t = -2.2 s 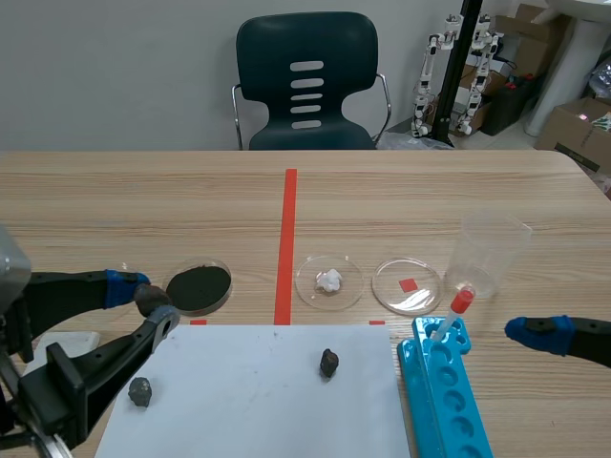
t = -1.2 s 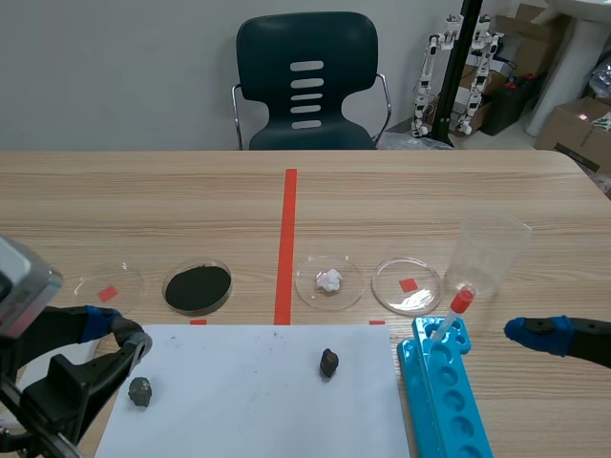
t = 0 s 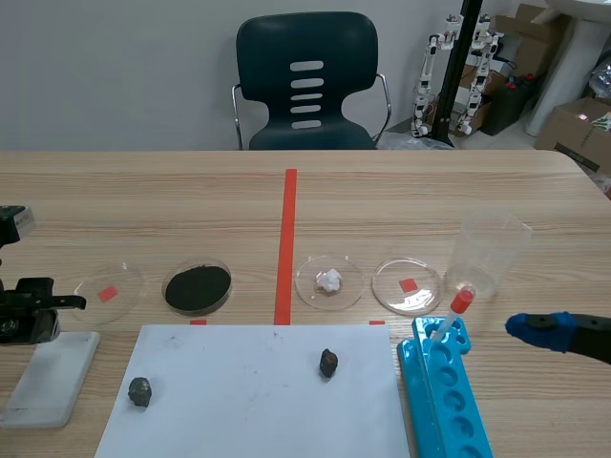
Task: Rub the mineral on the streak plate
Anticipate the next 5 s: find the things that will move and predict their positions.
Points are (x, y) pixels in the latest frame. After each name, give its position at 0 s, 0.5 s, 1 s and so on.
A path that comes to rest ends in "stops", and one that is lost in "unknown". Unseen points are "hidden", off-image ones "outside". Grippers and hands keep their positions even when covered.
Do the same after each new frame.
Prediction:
robot's left gripper: (44, 331) (59, 338) (73, 341) (77, 339) (57, 339) (68, 340) (79, 340) (42, 339) (88, 339) (57, 339) (68, 340)

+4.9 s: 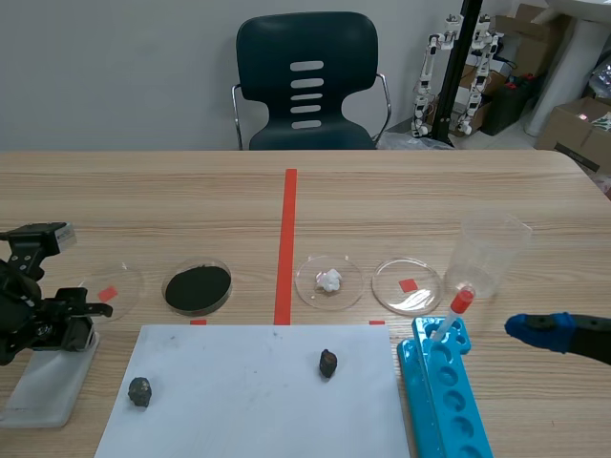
robot's left gripper: (81, 340) (37, 345) (80, 342) (115, 221) (137, 202) (150, 248) (152, 241) stops

